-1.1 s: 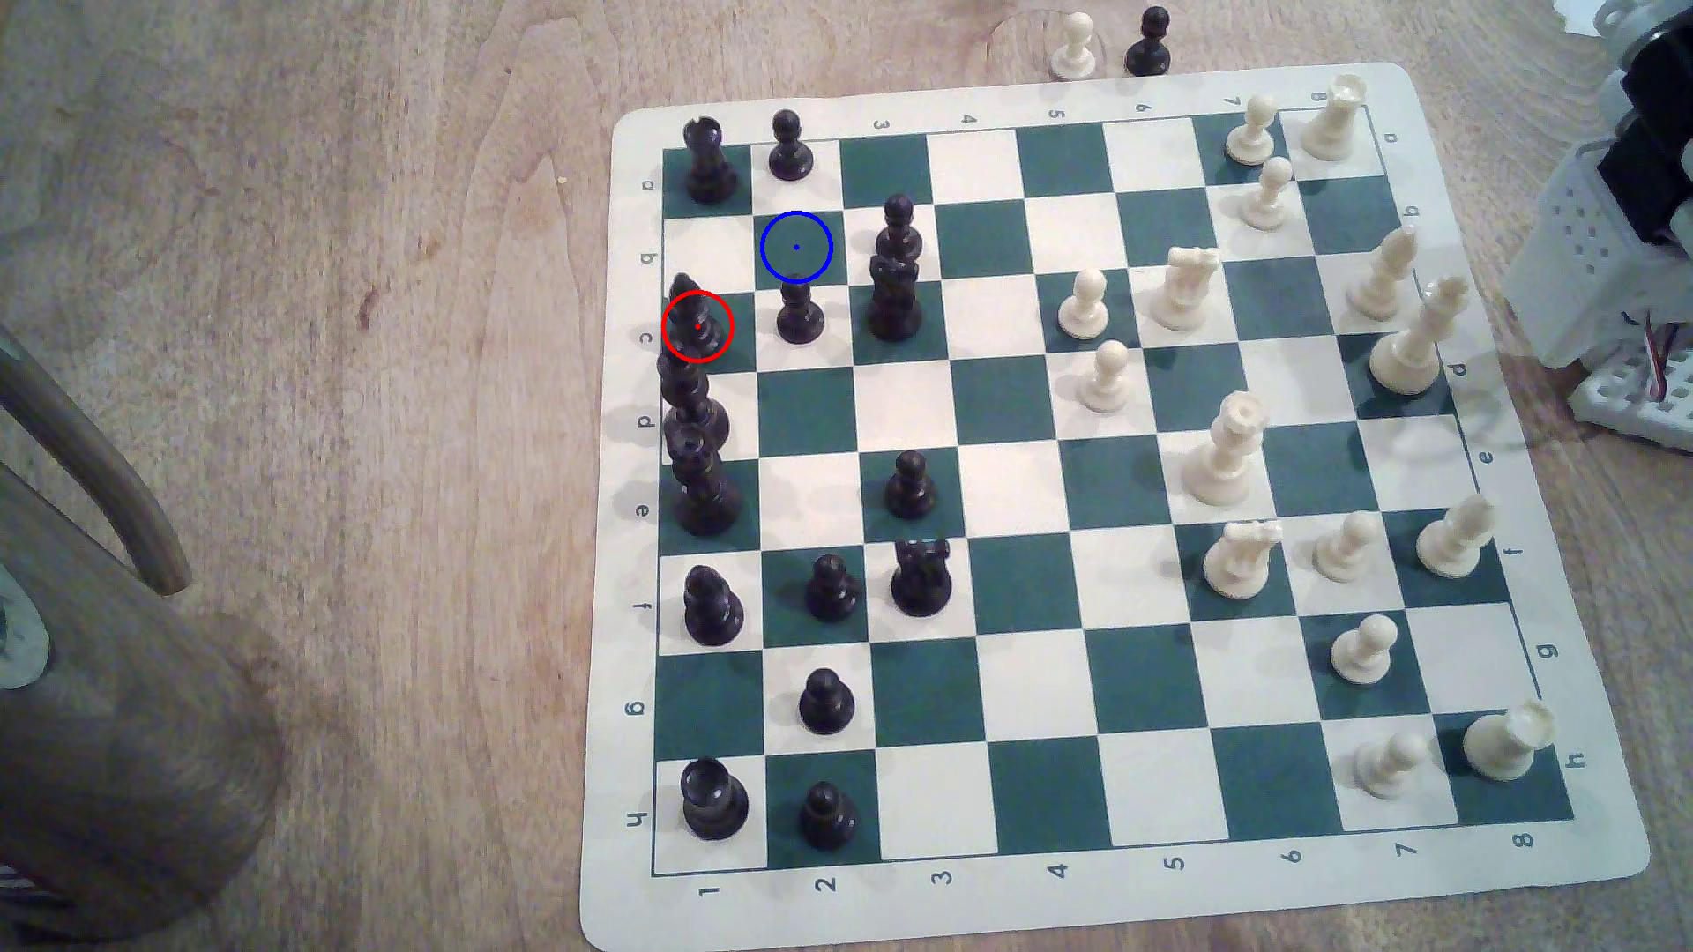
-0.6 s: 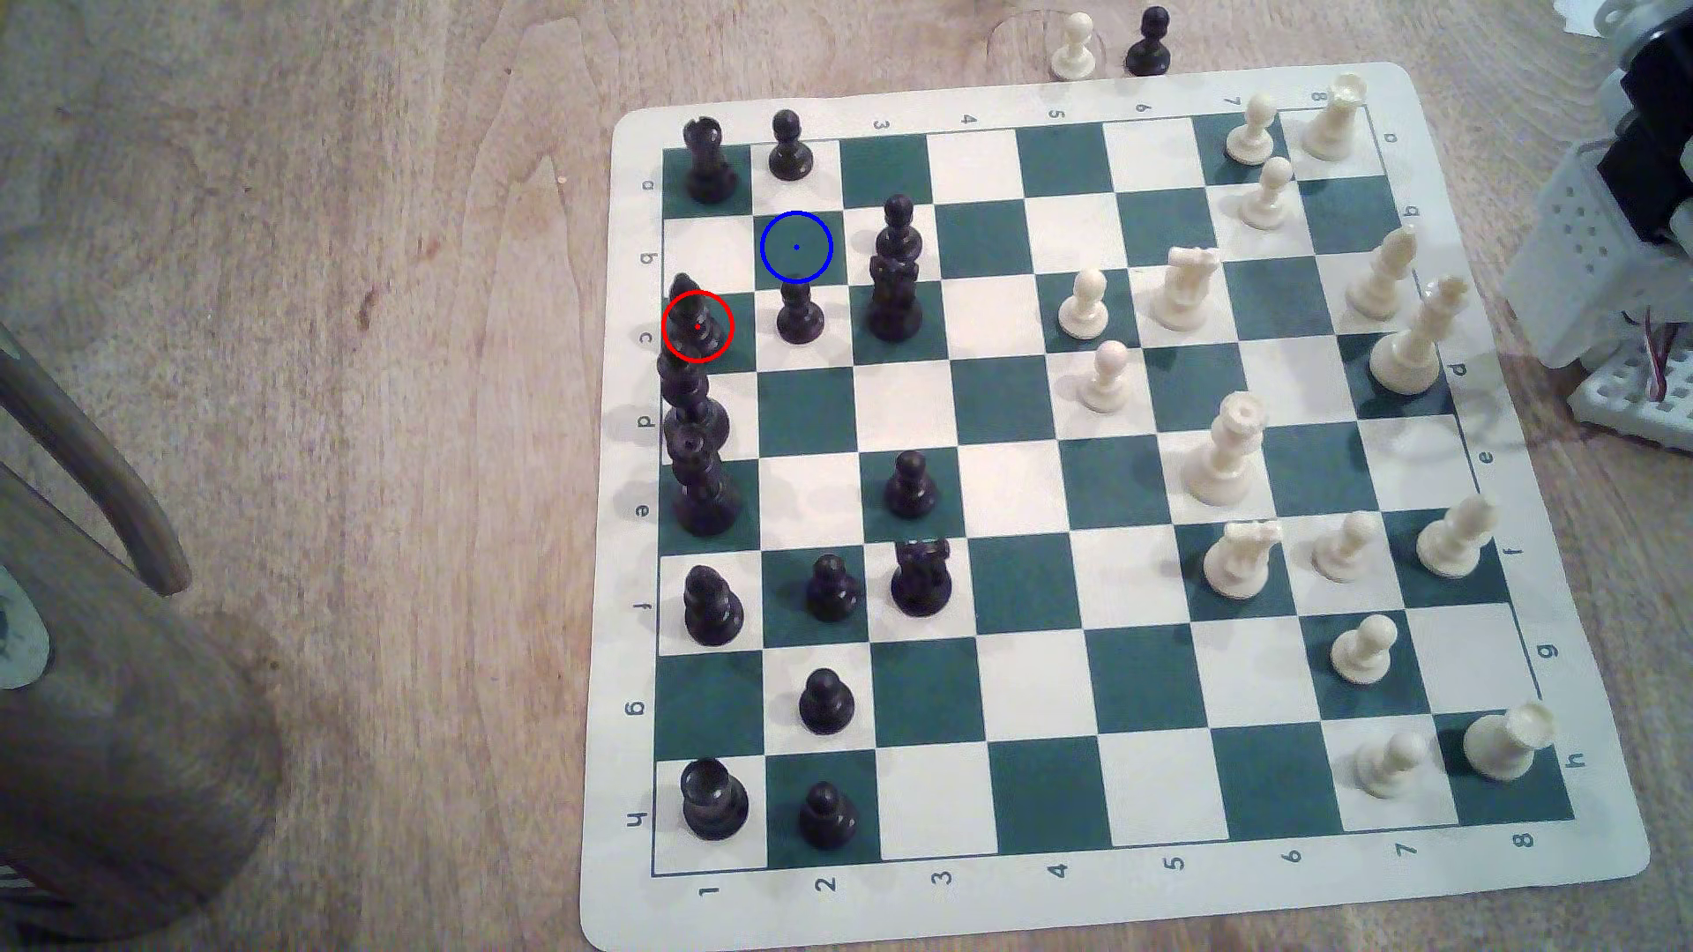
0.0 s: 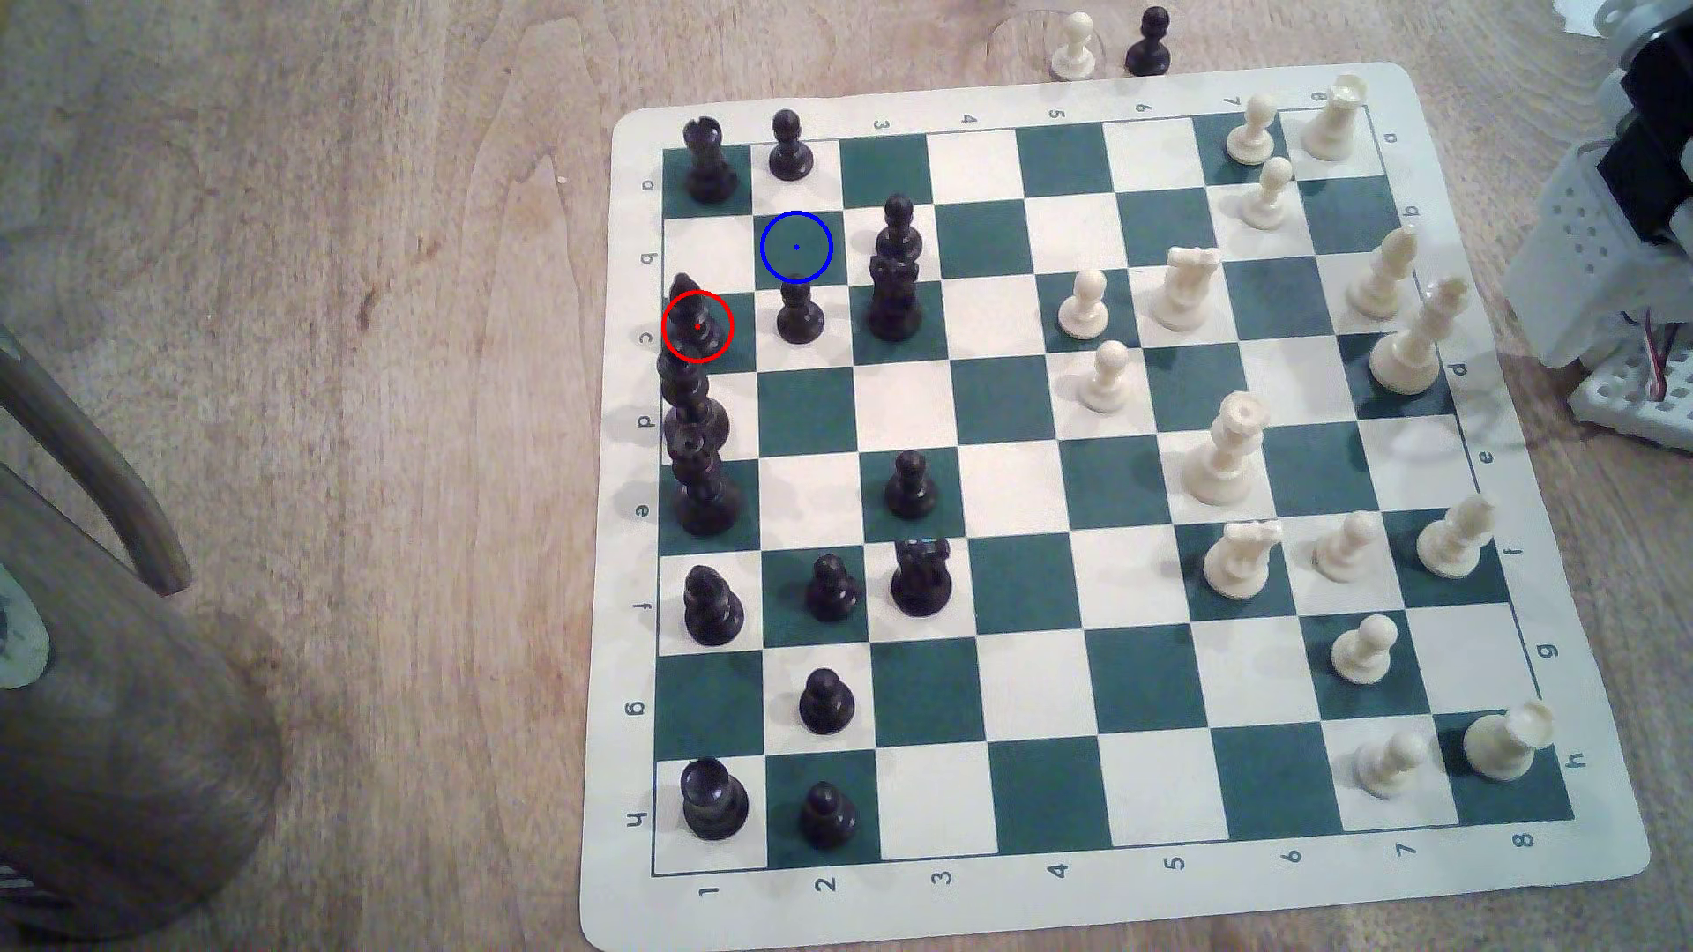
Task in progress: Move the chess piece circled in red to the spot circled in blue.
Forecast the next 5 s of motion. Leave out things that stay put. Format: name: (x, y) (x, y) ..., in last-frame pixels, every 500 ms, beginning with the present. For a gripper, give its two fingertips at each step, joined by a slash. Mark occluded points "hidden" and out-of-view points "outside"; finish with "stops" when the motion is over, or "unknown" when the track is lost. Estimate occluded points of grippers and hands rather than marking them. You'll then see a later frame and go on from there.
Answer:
gripper: outside outside outside (970, 55)/(972, 47) (752, 118)/(769, 97) (698, 215)/(723, 191) (675, 270)/(702, 242) (676, 272)/(703, 244) (689, 293)/(713, 266) (689, 304)/(714, 276) (696, 322)/(722, 291)

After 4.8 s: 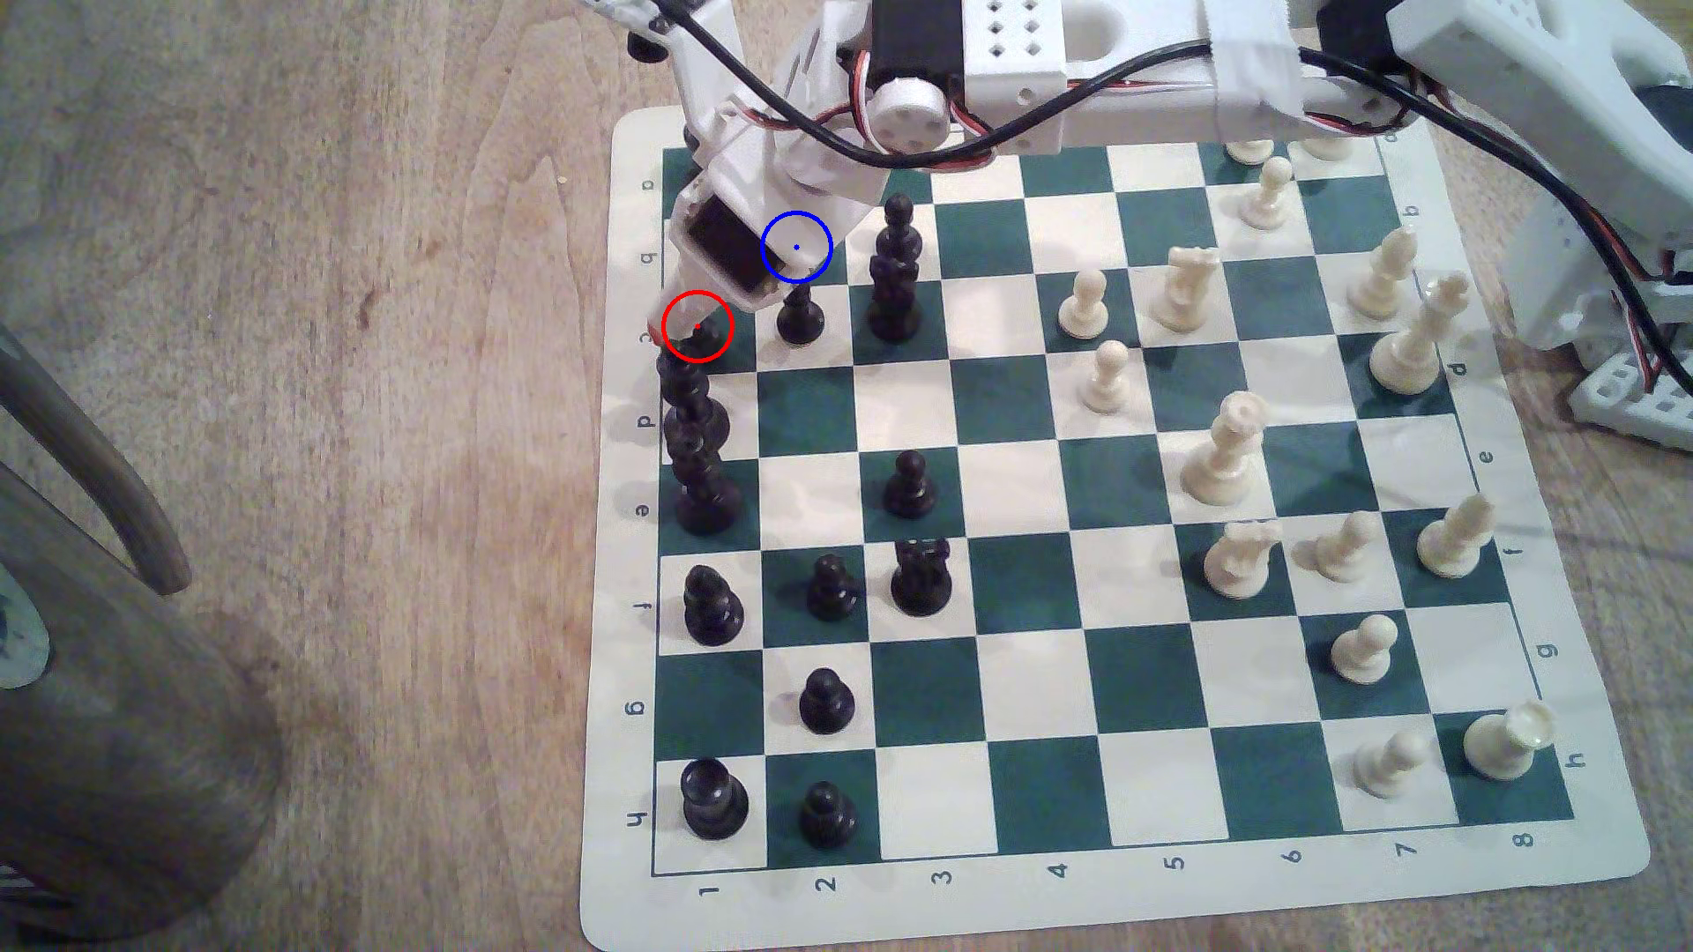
black bishop: (690, 315) (690, 315) (693, 315) (682, 169) (749, 127) (797, 156) (798, 187) (799, 218) (799, 231) stops
gripper: (698, 323)/(722, 295) (689, 314)/(716, 284) (690, 310)/(700, 299) (643, 166)/(653, 154) (775, 133)/(785, 120) (786, 160)/(796, 148) (798, 218)/(807, 205) (784, 216)/(793, 204) (788, 226)/(796, 214) (788, 226)/(818, 183) (790, 190)/(820, 146)

